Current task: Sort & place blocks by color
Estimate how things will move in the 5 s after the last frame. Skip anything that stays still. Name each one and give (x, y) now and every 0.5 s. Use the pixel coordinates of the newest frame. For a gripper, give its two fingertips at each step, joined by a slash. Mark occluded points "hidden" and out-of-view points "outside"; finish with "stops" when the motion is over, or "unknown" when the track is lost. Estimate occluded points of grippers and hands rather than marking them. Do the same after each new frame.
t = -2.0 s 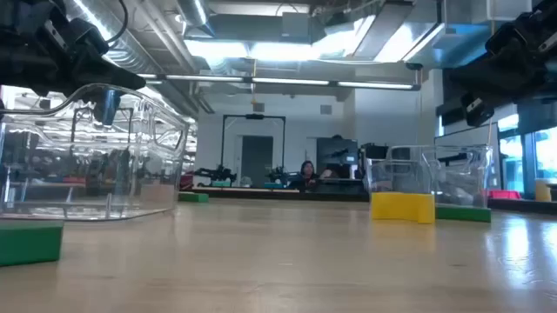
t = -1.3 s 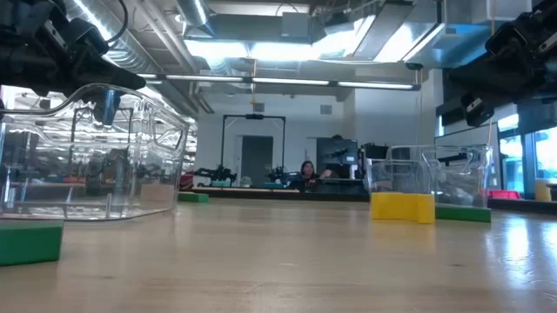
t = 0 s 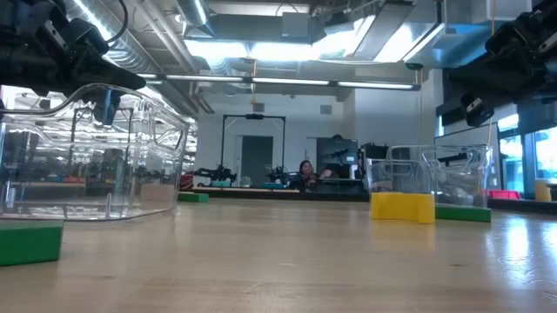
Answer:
robot's right gripper: (448, 77)/(446, 80) (448, 77)/(446, 79) (448, 77)/(446, 80) (448, 77)/(446, 79) (448, 77)/(446, 79) (445, 75)/(443, 77) outside outside outside outside (486, 134)/(499, 145)

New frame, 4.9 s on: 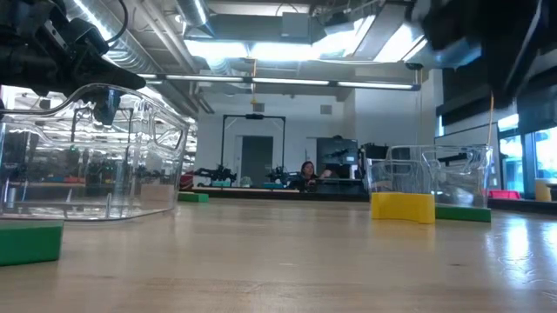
green rectangular block: (458, 213) (458, 213) (458, 213) (448, 163) (439, 113) hidden hidden hidden hidden (341, 3) (320, 3)
robot's left gripper: (143, 84)/(143, 84) (143, 84)/(143, 84) (143, 84)/(143, 84) (143, 84)/(143, 84) (143, 84)/(143, 84) (143, 84)/(143, 84) (153, 68)/(153, 68) (158, 22)/(158, 22) (223, 1)/outside outside outside
robot's right gripper: (489, 98)/(498, 114) (457, 190)/(473, 188) (463, 220)/(475, 211) (466, 221)/(471, 217) (491, 149)/(490, 151) (365, 2)/(362, 20) outside outside outside outside/(339, 4) outside/(311, 7)

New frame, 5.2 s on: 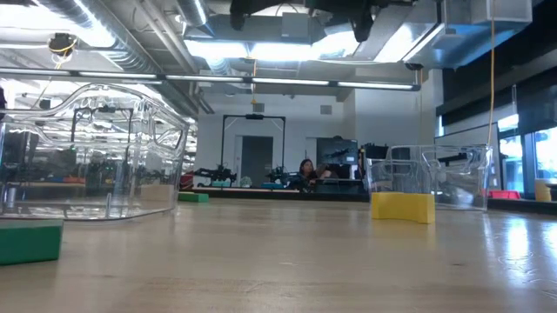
green rectangular block: (315, 2) (317, 3) (270, 3) (223, 4) (187, 10) (157, 24) (112, 74) (67, 142) (40, 185) (41, 193) (42, 200)
robot's left gripper: outside outside outside outside (192, 2)/outside outside (64, 115)/(54, 108) (57, 179)/(38, 179) (67, 186)/(48, 188) (64, 155)/(34, 150) (185, 23)/(185, 2)
robot's right gripper: outside/(306, 5) outside/(305, 6) outside/(311, 14) outside/(382, 24) (397, 13)/(399, 39) outside/(393, 12) outside/(393, 16) stops

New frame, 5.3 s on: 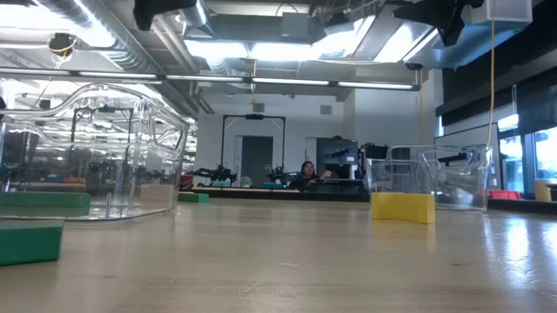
green rectangular block: (191, 197) (191, 197) (191, 197) (191, 197) (191, 197) (191, 197) (193, 196) (224, 100) (222, 17) (218, 4) (204, 8)
robot's left gripper: (197, 3)/outside (197, 18)/outside (198, 22)/outside (201, 110)/(194, 107) (194, 179)/(177, 183) (197, 197)/(180, 201) (191, 197)/(185, 199) (234, 100)/(235, 97) outside (224, 2)/outside (224, 1)/outside
robot's right gripper: outside/(393, 16) outside/(393, 16) outside/(393, 16) outside/(393, 13) outside/(392, 17) outside/(386, 29) outside/(386, 28) (385, 0)/(386, 30) outside/(383, 22) outside outside

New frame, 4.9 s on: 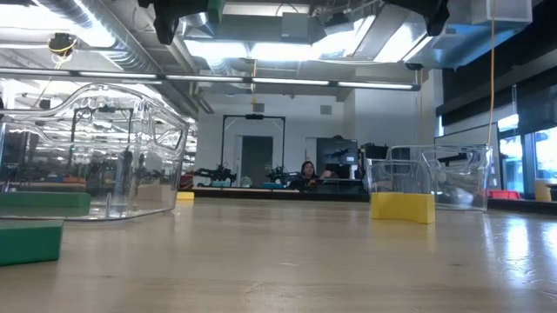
green rectangular block: (215, 5) (162, 19) (108, 34) (44, 115) (31, 181) (30, 196) (30, 200) stops
robot's left gripper: (224, 1)/outside outside (128, 32)/(118, 23) (43, 137)/(24, 133) (38, 189)/(21, 189) (42, 198)/(19, 199) (48, 198)/(11, 200) (78, 144)/(46, 135) (203, 8)/outside (207, 31)/(204, 6) (208, 34)/(207, 9)

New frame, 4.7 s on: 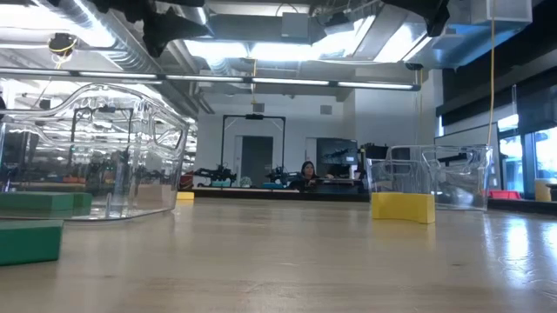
green block: (21, 243) (21, 243) (21, 243) (21, 243) (21, 243) (21, 243) (18, 244) (14, 246) (31, 139) hidden hidden
robot's left gripper: (208, 32)/(205, 7) (208, 34)/(207, 9) (195, 22)/outside outside (8, 104)/outside outside outside outside outside outside outside
robot's right gripper: outside/(380, 0) outside/(380, 0) outside/(380, 1) outside/(382, 9) outside/(384, 19) (388, 2)/(385, 26) (388, 2)/(385, 26) (388, 2)/(385, 26) (388, 2)/(385, 27) (388, 3)/(385, 27) outside/(384, 23)

